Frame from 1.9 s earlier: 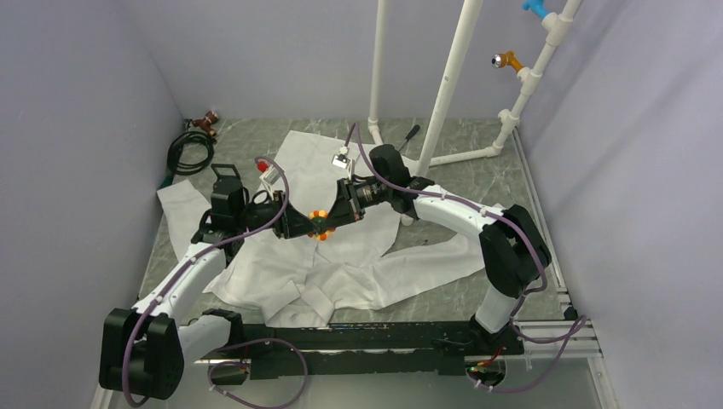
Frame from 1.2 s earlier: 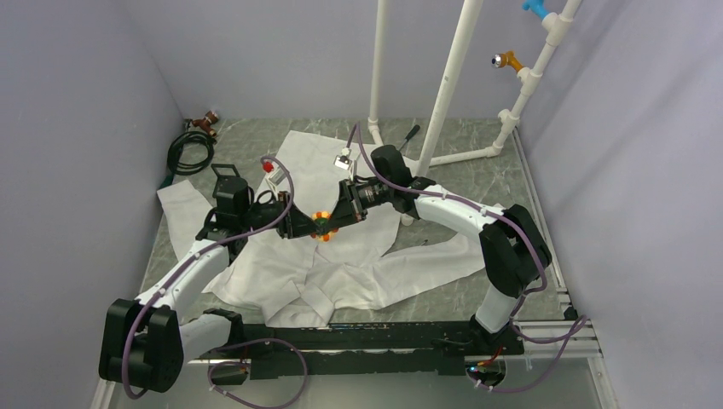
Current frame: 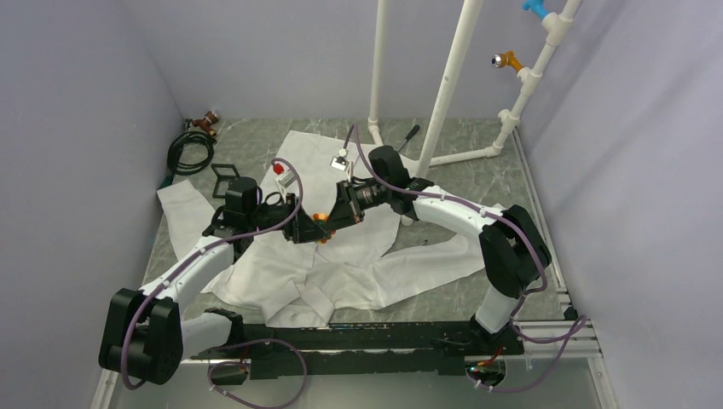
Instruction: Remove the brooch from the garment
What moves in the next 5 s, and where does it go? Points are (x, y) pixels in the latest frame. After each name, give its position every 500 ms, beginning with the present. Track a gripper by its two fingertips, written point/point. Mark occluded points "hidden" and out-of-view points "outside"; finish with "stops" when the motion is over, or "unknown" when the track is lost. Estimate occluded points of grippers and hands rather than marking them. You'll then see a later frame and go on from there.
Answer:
robot's left gripper: (325, 230)/(330, 235) (314, 215)/(321, 225) (308, 221)/(312, 226) (315, 225)/(317, 228) (319, 228)/(320, 230) (323, 231)/(325, 235) (321, 229)/(325, 238) (306, 218)/(311, 228) (315, 227)/(315, 227) stops

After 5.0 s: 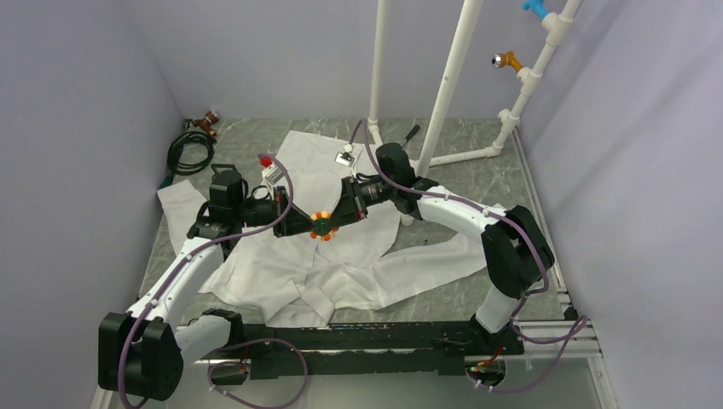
orange flower brooch: (323, 226) (326, 228) (326, 230) (323, 231) (322, 231) (317, 232) (322, 230) (317, 231) (313, 236) (310, 241) (311, 243)
robot's left gripper: (319, 226)/(319, 226) (320, 228)/(320, 228) (320, 229)/(320, 229) (317, 228)/(317, 228) (316, 226)/(317, 229) (294, 201)/(299, 212) (275, 183)/(286, 196) (286, 218)/(293, 223) (292, 224)/(300, 236) (296, 226)/(301, 235) (302, 233)/(303, 236)
robot's right gripper: (324, 227)/(325, 226) (322, 227)/(324, 226) (321, 225)/(323, 223) (325, 226)/(326, 223) (324, 226)/(324, 226) (322, 227)/(322, 226) (325, 228)/(325, 227) (321, 232)/(321, 232) (316, 241)/(316, 240) (313, 246)/(313, 246) (313, 246)/(313, 246)

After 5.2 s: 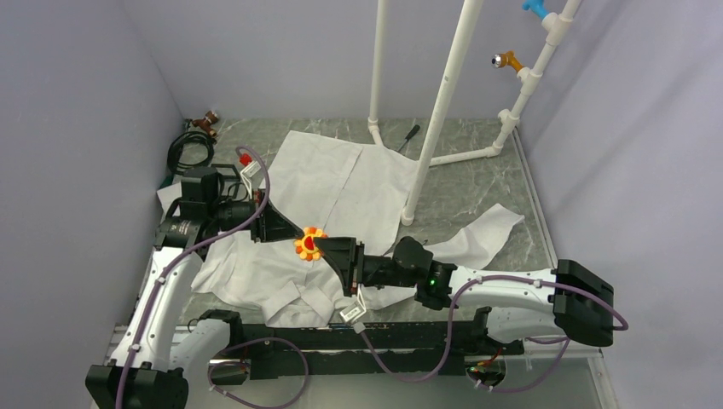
orange flower brooch: (312, 243) (288, 219) (271, 204) (272, 204) (281, 210) (285, 205) (289, 198) (290, 195) (290, 197) (292, 194) (286, 197)
robot's left gripper: (303, 233)/(303, 233) (278, 211)/(278, 211) (254, 190)/(254, 190) (261, 199)/(261, 199) (271, 202)/(271, 202) (274, 203)/(274, 203) (254, 182)/(273, 211) (269, 196)/(274, 220) (287, 196)/(288, 217) (294, 202)/(294, 203) (289, 202)/(289, 202)
robot's right gripper: (314, 248)/(312, 242) (339, 244)/(333, 216) (333, 211)/(349, 179) (296, 197)/(304, 188) (285, 203)/(288, 200) (286, 204)/(286, 204) (293, 189)/(293, 189) (293, 187)/(294, 187) (294, 188)/(294, 188) (296, 187)/(296, 187) (292, 185)/(301, 191)

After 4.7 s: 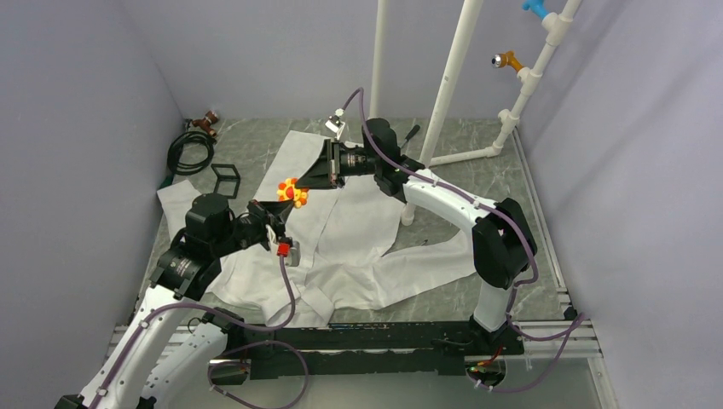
robot's left gripper: (293, 202)/(293, 202) (282, 202)/(282, 202) (228, 198)/(228, 198) (211, 191)/(211, 191) (216, 183)/(216, 183) (219, 178)/(219, 178) (224, 180)/(224, 180) (230, 181)/(232, 183) (230, 180)/(243, 191) (235, 170)/(259, 189) (230, 172)/(261, 189)
robot's right gripper: (296, 186)/(296, 187) (293, 187)/(306, 194) (308, 197)/(326, 195) (327, 201)/(344, 191) (336, 200)/(354, 191) (336, 200)/(354, 190) (337, 201)/(354, 191) (337, 202)/(354, 192) (337, 203)/(353, 193) (335, 209)/(350, 195) (346, 248)/(358, 214)

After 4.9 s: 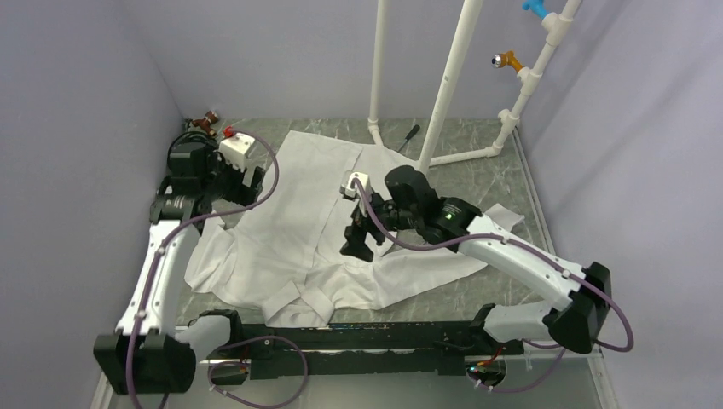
robot's left gripper: (231, 171)/(262, 187) (229, 193)/(261, 206) (232, 208)/(260, 227) (271, 177)/(294, 193) (262, 184)/(286, 197) (257, 183)/(282, 195) (258, 185)/(283, 196) (251, 188)/(276, 197) (230, 199)/(257, 211) (238, 208)/(261, 227) (243, 210)/(266, 230)
robot's right gripper: (341, 251)/(351, 217) (399, 217)/(425, 189) (430, 224)/(459, 203) (444, 194)/(469, 196) (418, 164)/(434, 169) (407, 169)/(421, 174) (410, 159)/(410, 159) (411, 147)/(411, 147) (414, 142)/(432, 142) (477, 184)/(500, 185) (496, 217)/(520, 219)

